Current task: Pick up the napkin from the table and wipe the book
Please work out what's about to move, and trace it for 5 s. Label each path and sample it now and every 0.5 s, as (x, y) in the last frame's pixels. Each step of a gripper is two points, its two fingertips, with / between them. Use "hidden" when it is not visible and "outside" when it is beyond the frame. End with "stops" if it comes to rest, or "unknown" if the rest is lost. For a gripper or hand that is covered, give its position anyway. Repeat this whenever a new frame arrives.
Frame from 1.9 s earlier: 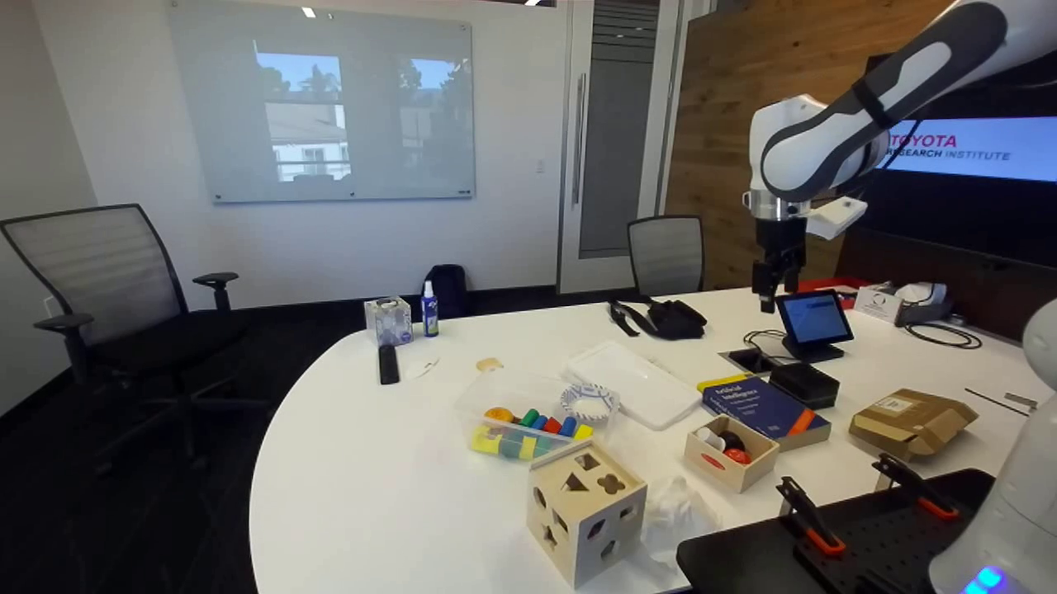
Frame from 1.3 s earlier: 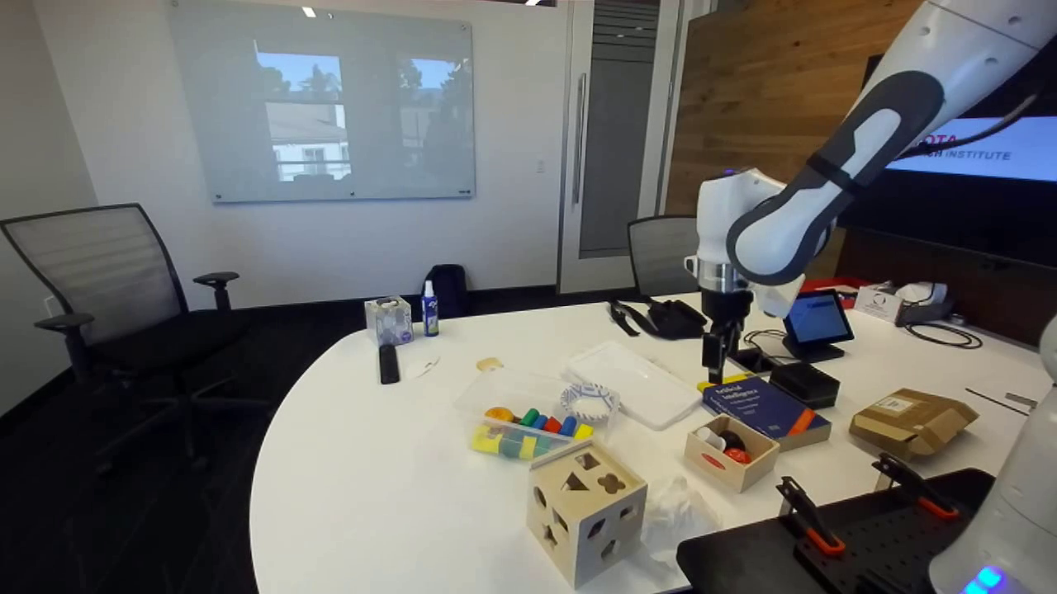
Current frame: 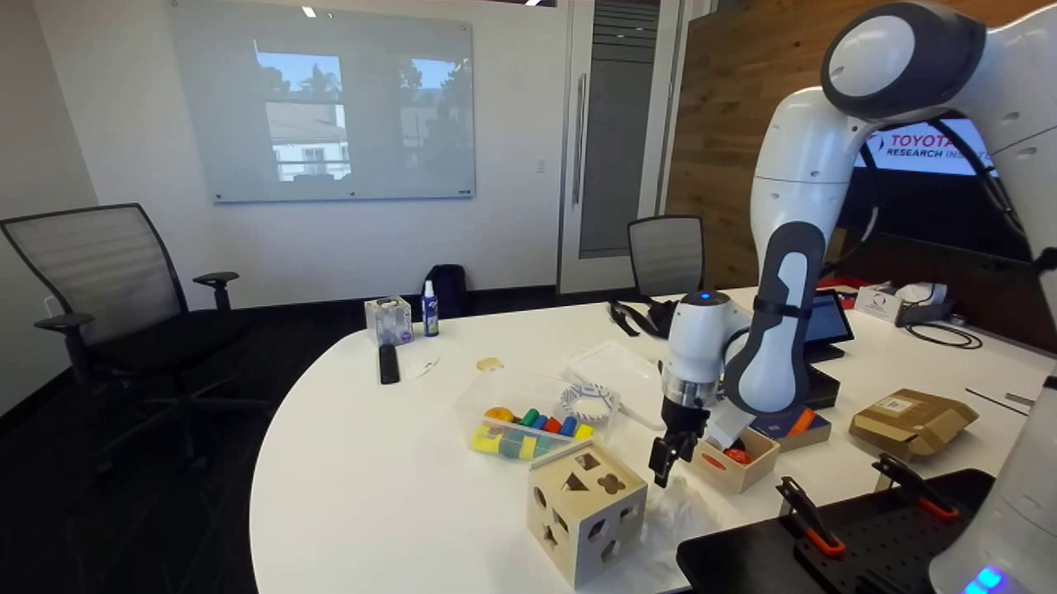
white paper napkin: (677, 515) (677, 515) (672, 519) (674, 483) (679, 433) (711, 381) (754, 354) (784, 364) (767, 372) (747, 380) (727, 388)
gripper: (682, 458)/(659, 482) (668, 486)/(650, 506) (653, 499)/(647, 505) (649, 499)/(648, 500) (666, 436)/(665, 437) (705, 347)/(704, 348) (750, 337)/(749, 337) (778, 348)/(778, 349) (760, 354)/(759, 354) (742, 366)/(741, 367) (722, 379)/(721, 379)

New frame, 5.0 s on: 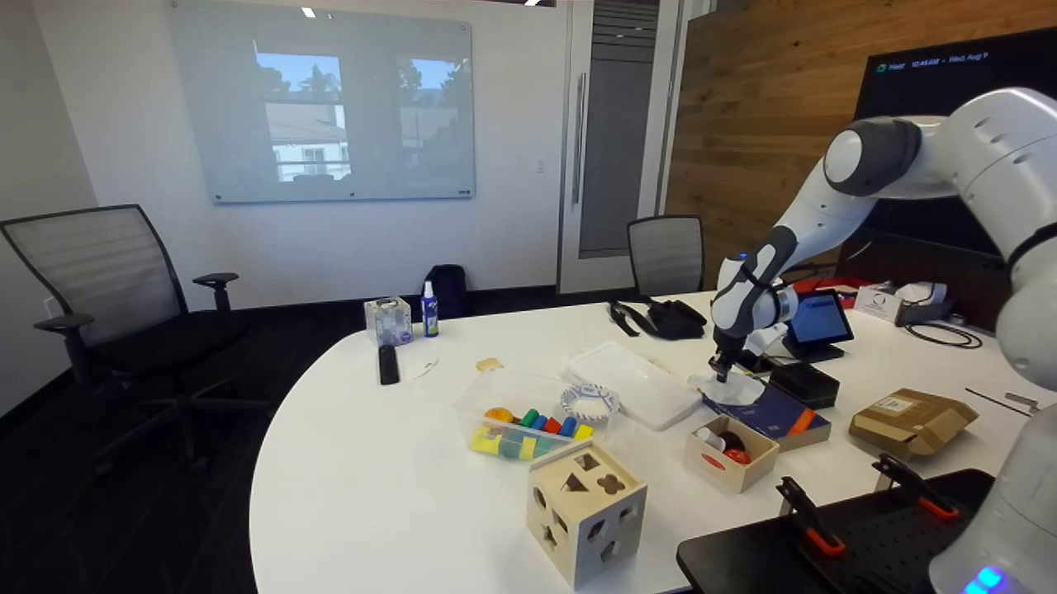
white paper napkin: (727, 388) (755, 389) (769, 391) (757, 394) (745, 398) (778, 402) (787, 406) (773, 409) (775, 414) (799, 415) (780, 422)
gripper: (722, 379)/(721, 379) (750, 378)/(749, 378) (768, 387)/(768, 388) (745, 391)/(744, 391) (731, 397)/(730, 398) (772, 399)/(771, 399) (794, 405)/(793, 406) (761, 407)/(761, 407) (771, 413)/(770, 413) (801, 407)/(800, 408) (773, 419)/(772, 419)

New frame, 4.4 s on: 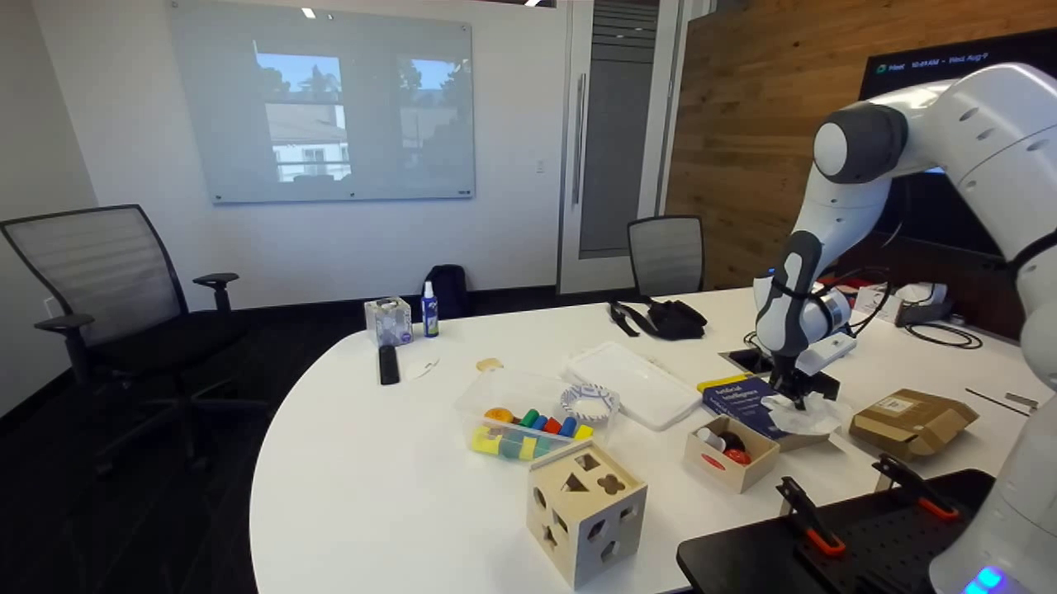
white paper napkin: (803, 414) (784, 420) (788, 422) (814, 422) (772, 411) (730, 412) (711, 440) (689, 474) (666, 508) stops
gripper: (801, 406)/(800, 406) (778, 419)/(778, 420) (782, 423)/(781, 424) (815, 412)/(814, 413) (768, 401)/(767, 402) (715, 395)/(715, 396) (694, 426)/(695, 427) (676, 455)/(677, 456) (651, 482)/(658, 486) (652, 458)/(676, 470) (657, 394)/(678, 412)

